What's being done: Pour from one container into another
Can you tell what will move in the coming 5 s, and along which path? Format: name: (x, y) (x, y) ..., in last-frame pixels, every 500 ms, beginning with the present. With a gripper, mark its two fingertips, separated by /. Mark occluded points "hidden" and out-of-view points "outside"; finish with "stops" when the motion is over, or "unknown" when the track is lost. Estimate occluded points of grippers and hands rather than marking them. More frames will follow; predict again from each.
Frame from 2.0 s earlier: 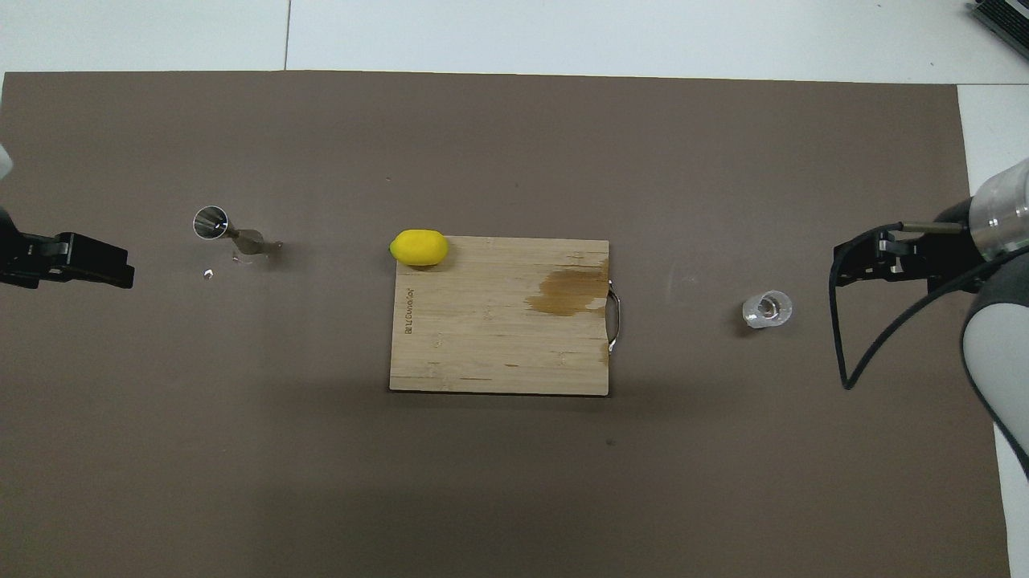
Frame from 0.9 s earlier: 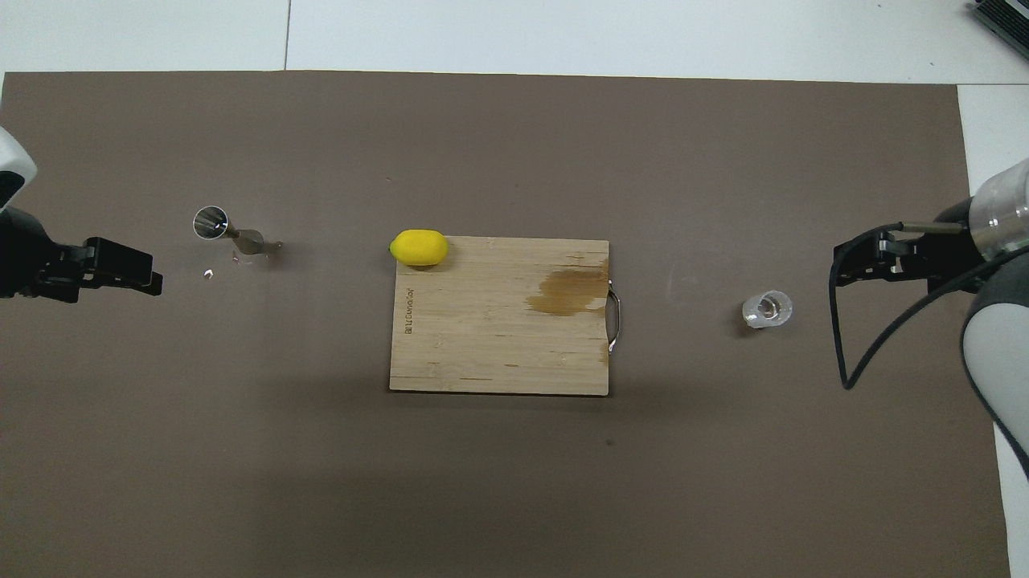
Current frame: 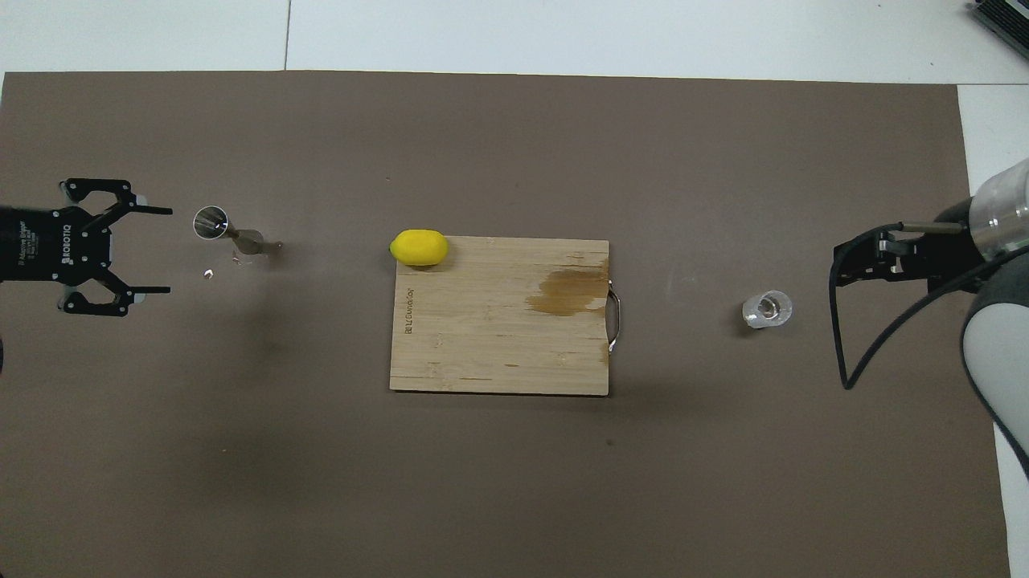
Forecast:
metal jigger: (227, 231) (227, 231) (227, 231) (227, 231) (227, 231) (227, 231) (226, 229) (230, 226) (293, 190) (358, 188) (502, 235)
robot's left gripper: (165, 213)/(163, 285) (173, 208)/(193, 266) (187, 206)/(211, 254) (196, 205)/(219, 250) (204, 204)/(224, 245) (208, 206)/(224, 236) (206, 203)/(223, 232) (213, 202)/(227, 229) (271, 161)/(284, 194) (426, 166)/(440, 199) (539, 218)/(555, 251)

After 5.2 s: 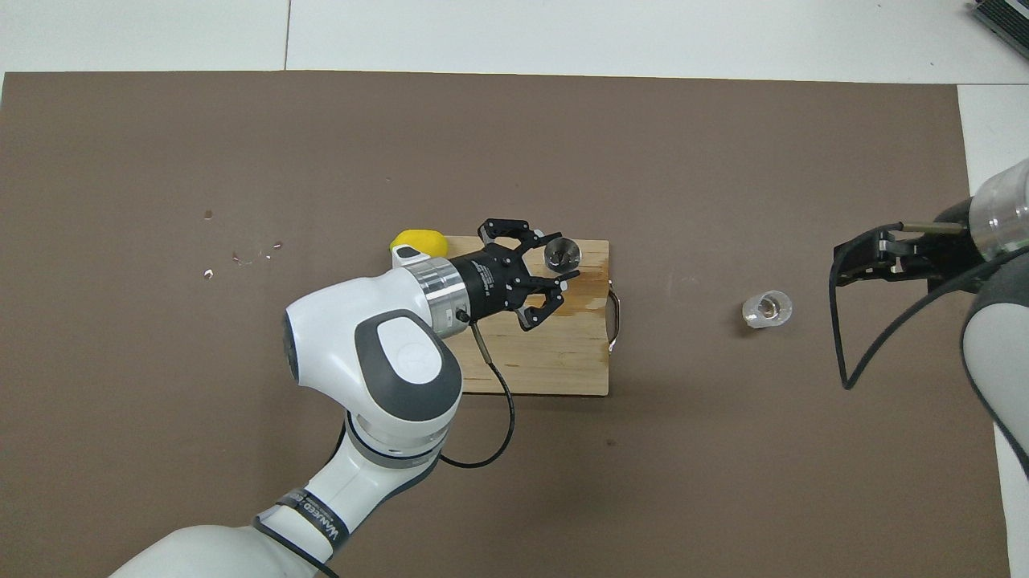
metal jigger: (563, 255) (577, 281) (585, 290) stops
small clear glass: (767, 310) (767, 310) (767, 310) (767, 310) (767, 310) (767, 310) (767, 310) (767, 310) (767, 310) (764, 308) (727, 294)
robot's left gripper: (563, 242)/(579, 274) (574, 264)/(589, 296) (580, 271)/(594, 302) (583, 270)/(598, 301) (582, 269)/(597, 300) (567, 258)/(594, 314) (572, 255)/(599, 313) (568, 226)/(596, 289) (458, 148)/(485, 216) (312, 109)/(337, 180) (251, 172)/(220, 230)
robot's right gripper: (929, 284)/(842, 276) (929, 287)/(844, 277) (931, 303)/(862, 258) (904, 305)/(875, 234) (866, 328)/(850, 263) (831, 336)/(820, 277) (806, 342)/(796, 287) (782, 341)/(774, 287) (767, 339)/(760, 288) (759, 327)/(755, 298) (726, 314)/(721, 283)

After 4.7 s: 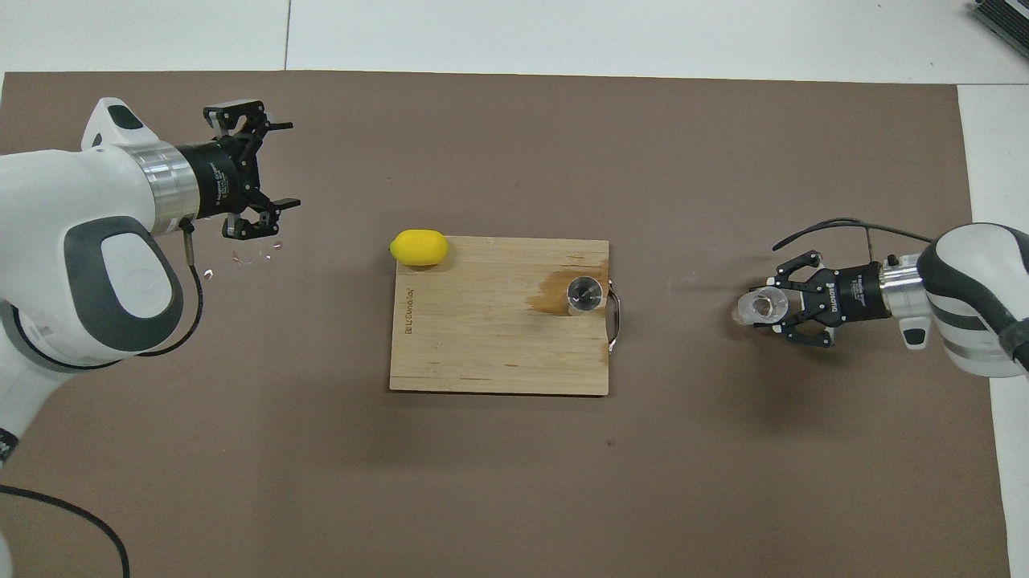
small clear glass: (762, 307) (710, 288) (665, 273) (635, 270) (619, 271) (616, 271) (607, 276) stops
robot's left gripper: (287, 123)/(297, 194) (250, 196)/(201, 239) (196, 254)/(121, 261) (144, 272)/(56, 278) (130, 280)/(38, 286) (130, 279)/(40, 283) (129, 282)/(39, 284) (133, 283)/(43, 284) (134, 283)/(45, 284) (141, 284)/(51, 284) (146, 284)/(56, 284)
robot's right gripper: (756, 323)/(752, 294) (705, 306)/(700, 275) (663, 289)/(662, 257) (637, 289)/(634, 257) (629, 290)/(623, 257) stops

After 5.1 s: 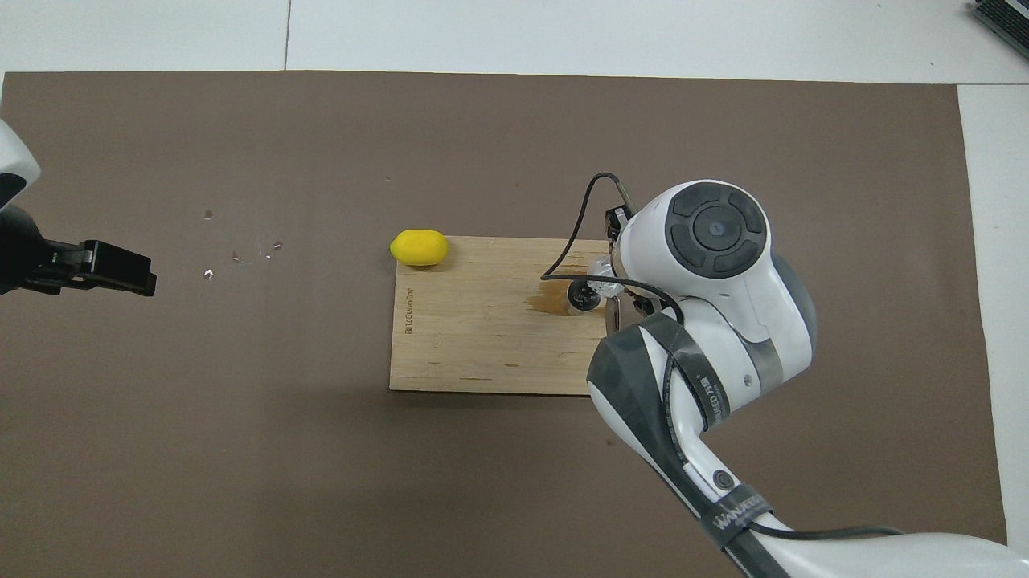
small clear glass: (606, 279) (612, 272) (629, 253) (676, 258) (725, 282) (746, 294) (756, 303) (760, 309) stops
robot's right gripper: (633, 282)/(621, 250) (634, 278)/(626, 245) (638, 273)/(635, 239) (675, 278)/(673, 245) (720, 300)/(718, 269) (746, 312)/(742, 282) (752, 319)/(749, 290) (771, 333)/(766, 279) (825, 344)/(812, 288) (828, 333)/(782, 293) (795, 313)/(730, 293)

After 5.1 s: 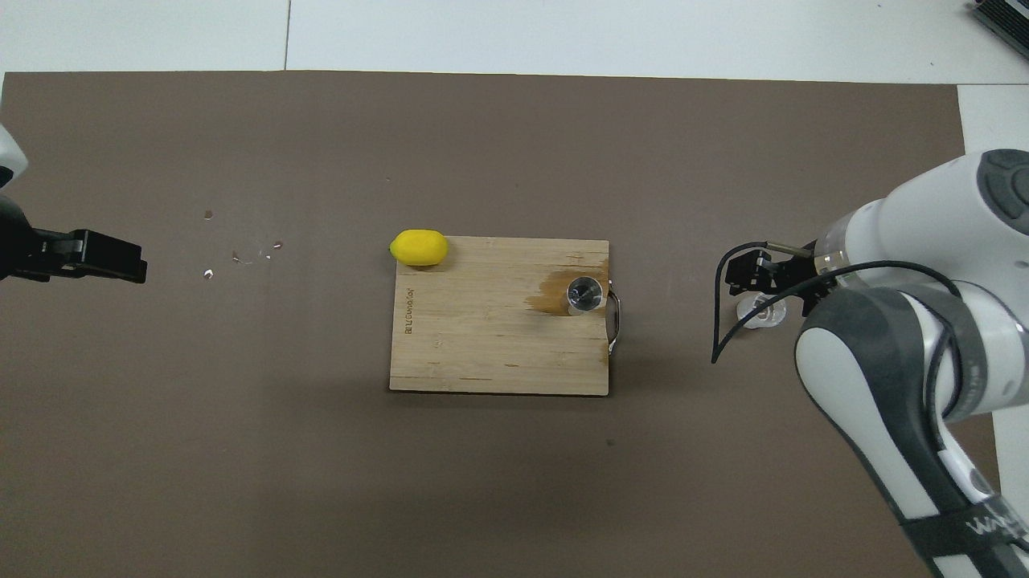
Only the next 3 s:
robot's right gripper: (810, 302)/(743, 282) (898, 274)/(814, 254) (929, 300)/(839, 285) (939, 296)/(850, 282) stops

